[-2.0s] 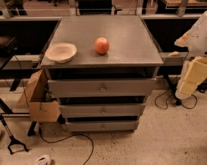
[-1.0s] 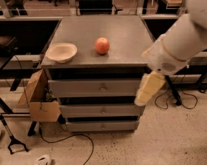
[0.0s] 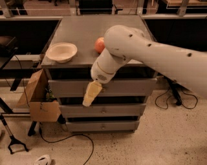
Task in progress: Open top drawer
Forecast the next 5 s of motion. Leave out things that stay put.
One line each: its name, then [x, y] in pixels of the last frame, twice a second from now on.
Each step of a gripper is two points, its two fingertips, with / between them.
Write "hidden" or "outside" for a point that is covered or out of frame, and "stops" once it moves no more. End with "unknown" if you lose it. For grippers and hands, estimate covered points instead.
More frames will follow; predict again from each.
grey wooden drawer: [102, 82] [102, 82] [102, 82] [102, 82] [102, 82] [102, 82] [102, 82] [102, 85] [102, 87] [102, 89] [103, 89]
robot gripper: [86, 105]/[93, 69] [78, 106]/[85, 72] [77, 106]/[84, 73] [78, 105]/[84, 75] [79, 102]/[83, 75] [80, 102]/[86, 77] [81, 100]/[86, 78] [82, 97]/[85, 82] [82, 93]/[83, 86] [82, 96]/[83, 88] [83, 97]/[83, 89]

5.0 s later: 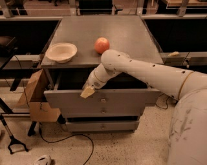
grey wooden drawer: [103, 89] [103, 89] [103, 90] [103, 91] [103, 93] [103, 96] [103, 97] [103, 98] [103, 99] stops
robot gripper: [83, 97]/[83, 89] [82, 104]/[85, 87] [83, 118]/[88, 84] [83, 118]/[87, 88] [84, 116]/[86, 94] [85, 115]/[85, 101] [85, 115]/[84, 104] [85, 115]/[84, 105] [85, 116]/[84, 106] [86, 130]/[81, 104] [86, 135]/[79, 103]

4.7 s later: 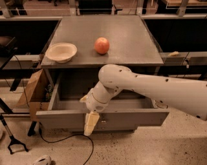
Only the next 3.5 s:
grey wooden drawer: [103, 100] [103, 100] [103, 102] [103, 104] stops
robot gripper: [87, 134]/[80, 101] [85, 135]/[79, 105] [84, 133]/[78, 110] [82, 131]/[78, 117] [82, 130]/[78, 119] [82, 130]/[78, 119] [82, 130]/[79, 119] [85, 137]/[80, 120]

